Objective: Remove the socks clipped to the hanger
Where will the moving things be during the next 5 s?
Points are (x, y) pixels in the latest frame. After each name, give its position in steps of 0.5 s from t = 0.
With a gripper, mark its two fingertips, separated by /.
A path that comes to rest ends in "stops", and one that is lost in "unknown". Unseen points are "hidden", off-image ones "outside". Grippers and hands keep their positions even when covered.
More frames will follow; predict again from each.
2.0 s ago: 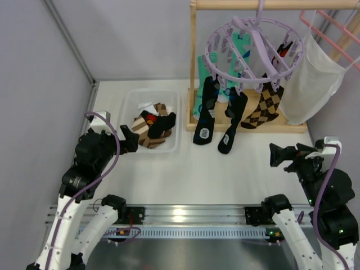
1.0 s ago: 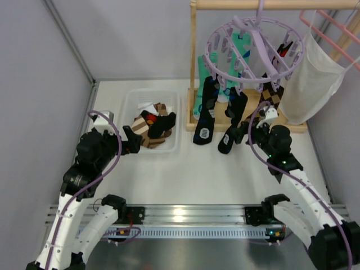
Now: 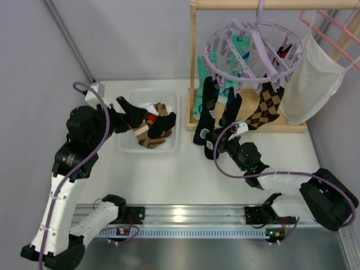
black sock with blue and grey marks: (224, 123) (215, 129) (212, 131) (211, 132) (210, 134) (210, 153) (209, 163) (181, 145) (150, 126) (155, 126) (155, 126)
brown argyle sock: (267, 107) (265, 107) (264, 109) (263, 109) (263, 110) (258, 110) (272, 108) (272, 105) (271, 108) (265, 107) (262, 110)
red, orange and black argyle sock: (277, 66) (278, 65) (279, 66) (279, 66) (280, 66) (281, 68) (274, 67) (269, 67) (272, 67) (277, 67) (280, 68)
robot's left gripper: (128, 115)/(146, 111) (181, 90)/(205, 94) (210, 80)/(235, 88) (222, 84)/(240, 91) (230, 85)/(236, 87) (229, 84)/(234, 86) (164, 93)/(189, 95) (99, 116)/(122, 107) (83, 133)/(107, 123) (106, 148)/(128, 142) (110, 146)/(132, 142)
robot's right gripper: (213, 133)/(214, 133) (204, 139)/(204, 139) (199, 141)/(199, 141) (198, 141)/(199, 141) (196, 144)/(197, 143) (203, 151)/(204, 151) (205, 155)/(206, 154) (170, 117)/(170, 117) (143, 118)/(156, 106) (217, 125)/(240, 117) (257, 119)/(282, 120)

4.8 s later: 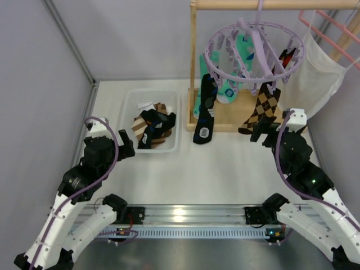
brown argyle sock: (263, 110) (260, 108) (259, 109) (258, 110) (245, 112) (228, 115) (215, 117) (212, 119) (212, 120) (211, 134) (204, 145)
red, orange and black argyle sock: (281, 68) (280, 68) (279, 68) (279, 69) (279, 75) (278, 88) (278, 99) stops
teal patterned sock: (238, 70) (238, 70) (238, 70) (237, 70) (238, 71) (248, 73) (259, 76) stops
black sock with blue and grey marks: (206, 110) (206, 110) (206, 110) (206, 110) (206, 107) (203, 100) (201, 93) stops
teal patterned sock: (205, 83) (205, 83) (205, 83) (205, 83) (205, 83) (213, 77) (221, 71) stops
robot's left gripper: (110, 146)/(132, 142) (112, 147)/(133, 143) (113, 147)/(135, 143) (113, 147)/(135, 143) (119, 145)/(140, 141) (165, 94)/(189, 96) (206, 76)/(231, 85) (212, 79)/(233, 88) (213, 79)/(225, 84) (218, 79)/(224, 82) (164, 95)/(189, 99)
robot's right gripper: (255, 123)/(280, 125) (258, 113)/(283, 111) (254, 110)/(267, 105) (248, 116)/(254, 113) (243, 117)/(243, 117) (217, 125)/(218, 125) (209, 124)/(209, 124) (205, 124)/(206, 124) (200, 126)/(200, 125) (201, 135)/(202, 135) (205, 145)/(206, 144)

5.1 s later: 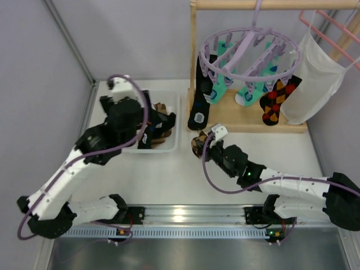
brown argyle sock: (201, 144) (152, 108) (145, 107) (148, 113) (148, 113) (148, 113) (148, 113) (148, 113) (148, 113) (148, 113) hidden
red, orange and black argyle sock: (278, 98) (279, 96) (279, 96) (278, 97) (278, 97) (278, 97) (278, 97) (278, 97) (276, 101) (254, 108) (231, 109)
teal patterned sock: (260, 77) (260, 77) (260, 77) (260, 77) (260, 77) (260, 77) (260, 77) (260, 77) (260, 77) (261, 82) (265, 95)
black sock with blue and grey marks: (201, 93) (201, 93) (201, 93) (201, 93) (201, 93) (201, 93) (201, 93) (201, 93) (201, 93) (203, 92) (211, 87)
teal patterned sock: (220, 73) (220, 73) (220, 73) (220, 73) (220, 73) (220, 73) (220, 73) (220, 73) (220, 73) (224, 73) (237, 74)
robot's left gripper: (122, 107)/(148, 103) (98, 139)/(121, 132) (99, 143)/(122, 136) (101, 143)/(124, 136) (107, 143)/(130, 137) (114, 143)/(137, 140) (116, 143)/(139, 140) (119, 143)/(141, 141) (120, 142)/(143, 141) (137, 115)/(159, 115) (198, 78)/(225, 86)
robot's right gripper: (197, 140)/(197, 140) (145, 95)/(145, 95) (147, 110)/(156, 103) (221, 124)/(238, 115) (266, 119)/(286, 124) (263, 106)/(283, 105) (273, 106)/(291, 107) (264, 102)/(279, 99) (263, 105)/(264, 105) (238, 112)/(239, 112) (210, 117)/(210, 117)

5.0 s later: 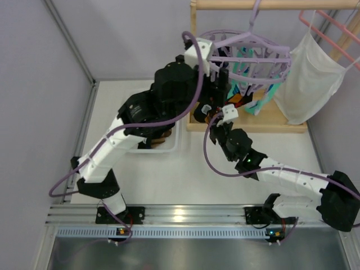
red, orange and black argyle sock: (229, 109) hidden (256, 111) (257, 109) (253, 108) (220, 111) (216, 113) hidden hidden (203, 113) (205, 119)
teal patterned sock: (265, 96) (263, 101) (264, 95) (266, 91) (267, 88) (265, 103) (267, 104) (264, 105) stops
black sock with blue and grey marks: (212, 86) (215, 84) (214, 84) (212, 84) (212, 84) (233, 78) (235, 76) stops
teal patterned sock: (238, 74) (241, 75) (239, 74) (236, 74) (234, 74) (250, 89) (251, 89) (252, 91) stops
robot's left gripper: (203, 77)/(229, 86) (221, 80)/(247, 93) (210, 89)/(237, 102) (195, 91)/(223, 102) (193, 95)/(220, 105) (196, 82)/(225, 92) (213, 80)/(238, 88) (215, 85)/(237, 91) (211, 86)/(230, 92) (204, 79)/(221, 84) (213, 78)/(222, 81)
robot's right gripper: (208, 117)/(209, 116) (198, 117)/(199, 117) (236, 121)/(236, 121) (263, 112)/(264, 112) (230, 124)/(231, 124) (203, 123)/(204, 123) (198, 121)/(198, 121) (192, 125)/(192, 125) (192, 125)/(192, 125) (191, 126)/(192, 126) (189, 127)/(190, 127)

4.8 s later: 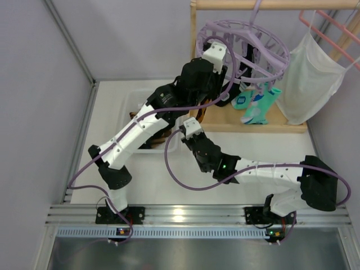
red, orange and black argyle sock: (202, 113) (208, 128) (189, 130) (162, 124) (141, 113) (140, 114) (140, 114) (140, 114) (140, 114) (140, 114) hidden
teal patterned sock: (261, 106) (262, 105) (264, 105) (265, 105) (265, 105) (264, 105) (263, 105) (261, 105) (254, 104) (236, 110) (220, 111)
black sock with blue and grey marks: (237, 76) (237, 76) (236, 77) (235, 78) (235, 78) (236, 78) (236, 78) (236, 78) (236, 78) (241, 81) (255, 88)
teal patterned sock: (250, 92) (251, 92) (251, 92) (251, 92) (251, 92) (251, 92) (251, 92) (251, 92) (251, 92) (256, 94) (264, 98)
robot's left gripper: (210, 78)/(221, 82) (218, 79)/(221, 80) (183, 89)/(207, 95) (98, 117)/(122, 109) (94, 136)/(118, 130) (101, 136)/(125, 130) (108, 136)/(132, 132) (114, 136)/(137, 133) (114, 135)/(138, 134) (134, 117)/(157, 117) (191, 84)/(218, 90)
robot's right gripper: (190, 127)/(190, 126) (191, 133)/(192, 132) (192, 147)/(192, 147) (153, 119)/(154, 118) (142, 119)/(157, 106) (223, 118)/(245, 112) (257, 116)/(278, 117) (258, 106)/(275, 102) (248, 107)/(251, 105) (229, 109)/(230, 109) (214, 116)/(215, 116)

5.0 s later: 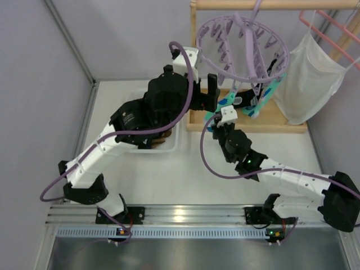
teal patterned sock: (220, 111) (220, 113) (220, 121) (222, 128) (221, 130) (214, 130) (204, 131) (195, 132) (166, 123) (152, 124) (154, 126)
robot's left gripper: (191, 84)/(218, 90) (216, 78)/(242, 88) (227, 85)/(249, 95) (229, 88)/(249, 97) (235, 84)/(252, 92) (239, 83)/(244, 85) (216, 95)/(237, 104) (130, 118)/(152, 113) (84, 134)/(107, 125) (98, 141)/(121, 134) (96, 143)/(119, 136)
robot's right gripper: (214, 116)/(215, 116) (210, 116)/(211, 116) (215, 119)/(215, 119) (223, 124)/(223, 123) (218, 127)/(219, 126) (214, 136)/(215, 136) (217, 146)/(217, 146) (200, 133)/(200, 132) (150, 95)/(150, 94) (148, 129)/(148, 129) (139, 121)/(151, 113)

